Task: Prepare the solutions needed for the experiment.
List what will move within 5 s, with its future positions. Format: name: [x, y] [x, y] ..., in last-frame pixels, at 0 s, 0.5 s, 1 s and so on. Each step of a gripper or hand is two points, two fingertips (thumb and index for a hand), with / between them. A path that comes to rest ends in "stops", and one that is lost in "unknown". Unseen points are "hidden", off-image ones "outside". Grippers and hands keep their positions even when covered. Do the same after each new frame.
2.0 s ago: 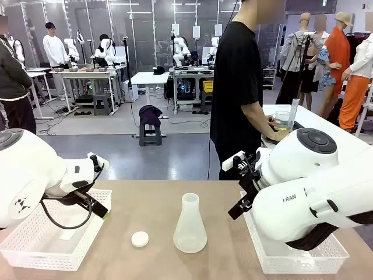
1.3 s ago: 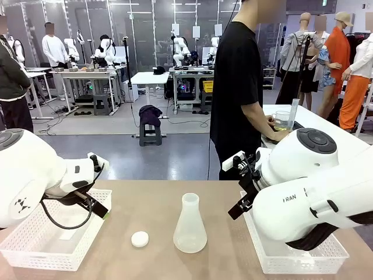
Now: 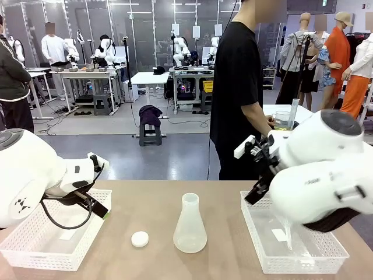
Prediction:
clear graduated cylinder: [293, 116] hidden hidden hidden [260, 114] [220, 118] [180, 121] [157, 128] [158, 137] [151, 144] [145, 151]
clear plastic beaker: [282, 121] [282, 121] [282, 120] [282, 119] [282, 117] [252, 120] [223, 123] [207, 131] [210, 144] [210, 152] [210, 160]
left gripper: [107, 216]/[93, 220] [107, 216]/[93, 220] [104, 211]/[91, 216] [91, 186]/[81, 196] [78, 160]/[71, 176] [76, 154]/[72, 173] [75, 148]/[74, 171] [73, 144]/[75, 169] stops
right gripper: [273, 211]/[247, 202] [288, 195]/[271, 178] [295, 182]/[288, 159] [275, 176]/[273, 162] [254, 171]/[258, 166] [255, 166]/[259, 167] [257, 161]/[261, 167] [273, 164]/[274, 167] [311, 181]/[303, 166] [311, 184]/[301, 169] [311, 187]/[298, 172]
hand on the left: [287, 134]/[293, 132] [288, 134]/[294, 133] [286, 133]/[291, 133] [273, 127]/[277, 131] [260, 122]/[262, 128] [222, 126]/[222, 133] [185, 130]/[182, 137] [163, 135]/[159, 144] [164, 142]/[160, 155] [158, 150]/[154, 163] [152, 158]/[147, 171]
hand on the right: [273, 119]/[275, 124] [272, 118]/[275, 124] [273, 117]/[275, 122] [274, 113]/[275, 119] [276, 109]/[274, 115] [250, 111]/[252, 117] [224, 114]/[230, 119] [208, 120]/[217, 124] [208, 132]/[217, 135] [210, 138]/[219, 141] [211, 143]/[220, 146]

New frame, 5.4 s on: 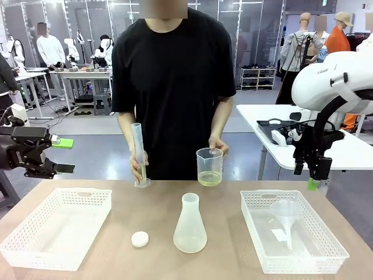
clear plastic funnel: [286, 217] [286, 217] [286, 217] [286, 217] [286, 217] [286, 217] [286, 216] [284, 211] [282, 205] [281, 179] [287, 151]
clear graduated cylinder: [140, 156] [139, 158] [138, 159] [145, 157] [153, 155] [157, 154] stops
right gripper: [312, 189]/[297, 174] [307, 195]/[292, 183] [302, 201]/[287, 192] [300, 206]/[285, 200] [299, 207]/[285, 203] [296, 209]/[286, 206] [292, 210]/[287, 208] [290, 206]/[288, 205] [288, 199]/[286, 198] [287, 176]/[285, 173] [295, 153]/[293, 150]
hand on the left: [147, 164]/[142, 177] [147, 165]/[142, 178] [146, 166]/[142, 178] [153, 163]/[150, 178] [161, 160]/[158, 175] [166, 160]/[162, 175] stops

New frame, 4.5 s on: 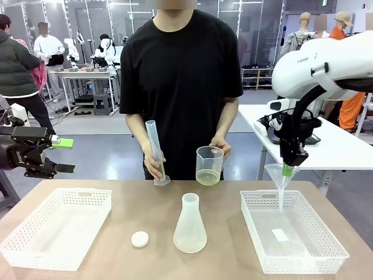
clear plastic funnel: [281, 179] [287, 151] [288, 150] [271, 147] [226, 145] [190, 152] [183, 156] [185, 161] [188, 168] [189, 174] [188, 179]
right gripper: [287, 176]/[285, 173] [295, 153]/[293, 150] [295, 153]/[293, 150] [278, 152]/[276, 149] [234, 148]/[232, 146] [201, 155]/[200, 153] [194, 159]/[193, 157] [197, 164]/[195, 162] [199, 172]/[197, 169] [200, 178]/[199, 176] [199, 184]/[197, 181]

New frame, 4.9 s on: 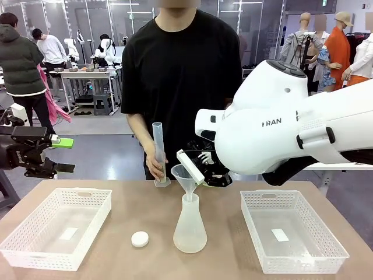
clear plastic funnel: [188, 178] [187, 181] [187, 184] [188, 186] stops
clear graduated cylinder: [160, 155] [161, 155] [160, 156] [159, 156] [158, 157] [157, 158] [150, 159] [148, 158] [151, 161] stops
clear plastic beaker: [210, 167] [210, 167] [211, 167] [211, 167] [211, 167] [212, 166] [218, 161] [222, 157] [224, 160] [223, 162] [219, 160]
right gripper: [199, 183]/[198, 181] [198, 186]/[196, 184] [200, 189]/[195, 181] [201, 192]/[194, 179] [203, 195]/[193, 176] [203, 187]/[194, 167] [226, 177]/[221, 152] [232, 163]/[232, 140] [240, 162]/[243, 145] [265, 158]/[268, 155] [269, 163]/[273, 182]
hand on the left: [168, 162]/[163, 176] [168, 161]/[163, 176] [167, 162]/[162, 176] [166, 162]/[162, 177] [166, 163]/[161, 177] [165, 164]/[160, 178] [156, 163]/[151, 174] [148, 154]/[145, 169] stops
hand on the right: outside outside outside outside outside outside [224, 140]/[232, 144] [228, 135]/[234, 139] [229, 135]/[235, 140] [224, 136]/[228, 141] [211, 139]/[218, 141]

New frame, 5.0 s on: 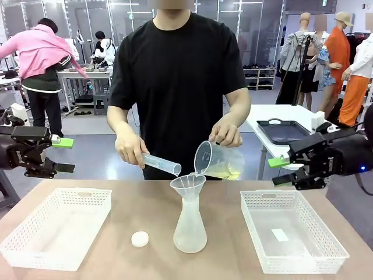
clear graduated cylinder: [151, 162] [151, 160] [152, 159] [152, 158] [152, 155] stops
clear plastic beaker: [219, 160] [219, 160] [219, 159] [219, 158] [216, 157] [213, 156] [214, 154] [218, 156] [221, 163] [216, 164] [211, 164]
right gripper: [269, 163]/[273, 182] [265, 168]/[270, 188] [265, 169]/[270, 189] [265, 170]/[270, 190] [265, 170]/[270, 190] [265, 170]/[270, 190] [265, 170]/[270, 190] [265, 170]/[270, 190] [263, 168]/[270, 187] [255, 162]/[266, 176] [246, 158]/[261, 166]
hand on the left: [148, 154]/[143, 167] [149, 153]/[143, 167] [150, 152]/[143, 166] [151, 151]/[144, 164] [151, 148]/[144, 161] [152, 144]/[144, 158] [152, 145]/[144, 159] [152, 152]/[147, 164] [154, 159]/[153, 168] [156, 159]/[153, 170] [156, 160]/[152, 171]
hand on the right: [211, 139]/[218, 141] [207, 141]/[214, 141] [206, 141]/[213, 140] [203, 141]/[210, 139] [198, 141]/[204, 139] [192, 141]/[198, 139] [195, 137]/[201, 136] [213, 134]/[219, 137] [228, 142]/[234, 148] [221, 145]/[227, 149] [214, 145]/[221, 148]

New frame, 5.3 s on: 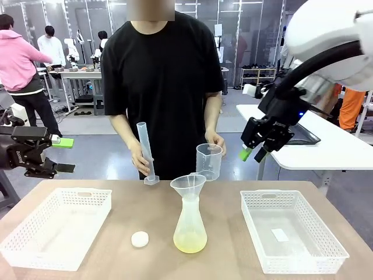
clear graduated cylinder: [147, 154] [162, 151] [198, 142] [247, 166] [259, 183] [261, 187] stops
clear plastic beaker: [209, 162] [227, 163] [266, 164] [289, 191] [289, 203] stops
right gripper: [241, 159]/[256, 161] [236, 161]/[251, 161] [239, 160]/[254, 160] [219, 162]/[232, 162] [207, 163]/[220, 163] [201, 168]/[213, 169] [197, 176]/[210, 176] [196, 182]/[208, 181] [196, 184]/[205, 184] [196, 185]/[201, 184] [195, 186]/[199, 185]
hand on the left: [153, 159]/[149, 171] [168, 156]/[166, 169] [202, 146]/[205, 161] [250, 172]/[251, 183] [260, 189]/[259, 201] [221, 182]/[218, 191] [162, 170]/[157, 174] [141, 177]/[138, 183] [140, 178]/[137, 184] [141, 178]/[138, 184] [145, 178]/[141, 184]
hand on the right: [210, 143]/[219, 146] [225, 144]/[234, 146] [258, 145]/[267, 147] [284, 170]/[294, 172] [289, 181]/[300, 184] [263, 179]/[272, 182] [228, 173]/[231, 177] [220, 173]/[220, 177] [216, 171]/[216, 176] [215, 171]/[216, 176] [219, 173]/[220, 178]

